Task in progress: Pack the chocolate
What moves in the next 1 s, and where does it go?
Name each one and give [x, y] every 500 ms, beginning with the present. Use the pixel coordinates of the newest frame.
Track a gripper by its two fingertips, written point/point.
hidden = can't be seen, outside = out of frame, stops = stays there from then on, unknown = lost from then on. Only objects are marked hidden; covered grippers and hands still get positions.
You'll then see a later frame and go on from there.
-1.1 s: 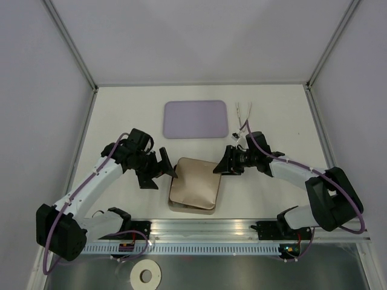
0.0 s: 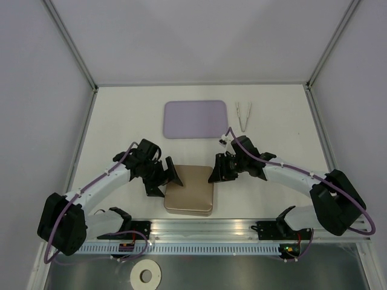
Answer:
robot's left gripper: [165, 195]/[182, 185] [161, 193]/[179, 184] [161, 198]/[176, 192]

